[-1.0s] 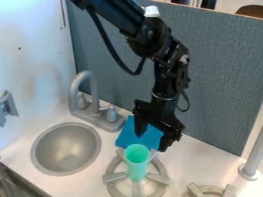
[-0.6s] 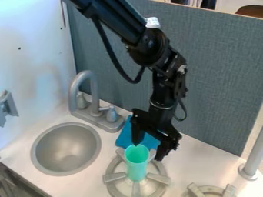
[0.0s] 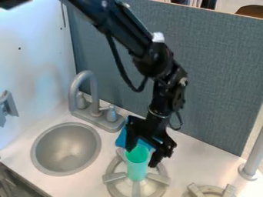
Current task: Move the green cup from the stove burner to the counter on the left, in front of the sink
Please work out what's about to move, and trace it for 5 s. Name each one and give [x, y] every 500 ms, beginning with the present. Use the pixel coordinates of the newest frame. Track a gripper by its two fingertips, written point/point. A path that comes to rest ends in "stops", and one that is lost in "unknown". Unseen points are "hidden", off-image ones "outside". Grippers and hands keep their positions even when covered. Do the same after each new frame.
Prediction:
green plastic cup: [137, 162] [137, 162] [137, 162] [137, 162] [134, 157] [122, 147] [100, 156] [93, 167] [89, 172] [87, 174] [86, 175]
black robot gripper: [129, 152]/[151, 167] [132, 156]/[153, 171] [136, 160]/[150, 170] [141, 162]/[147, 169] [137, 158]/[142, 164] [124, 148]/[129, 153] [104, 155]/[108, 160] [96, 165]/[101, 170] [92, 170]/[100, 175] [94, 173]/[105, 179] [114, 177]/[131, 186]

